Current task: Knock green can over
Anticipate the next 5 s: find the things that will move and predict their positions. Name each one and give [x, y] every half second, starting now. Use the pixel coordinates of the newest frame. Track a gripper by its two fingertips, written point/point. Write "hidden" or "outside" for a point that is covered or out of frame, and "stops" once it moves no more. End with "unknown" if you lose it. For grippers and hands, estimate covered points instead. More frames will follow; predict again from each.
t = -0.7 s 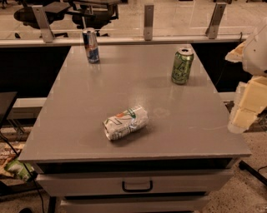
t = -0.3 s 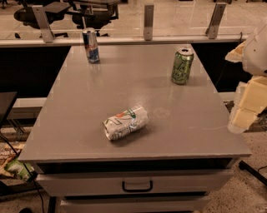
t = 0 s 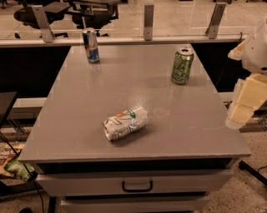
green soda can: [182, 66] [182, 66] [182, 66] [182, 66] [182, 66] [182, 66] [182, 66] [182, 66] [179, 63] [174, 59] [167, 60]
robot gripper: [232, 126]/[230, 114] [227, 110]/[225, 100] [215, 97]/[214, 88] [199, 86]/[200, 78] [189, 79]/[191, 71] [182, 75]/[185, 67] [176, 74]/[180, 64] [175, 71]/[178, 63] [171, 66]/[175, 60] [166, 63]/[170, 57] [160, 64]/[163, 57]

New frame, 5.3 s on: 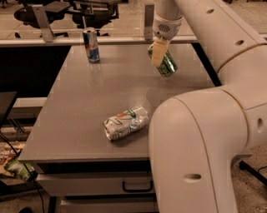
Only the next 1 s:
green soda can: [163, 60] [159, 64] [155, 67]
robot gripper: [156, 65]/[159, 58] [153, 69]/[156, 61] [150, 73]/[153, 65]

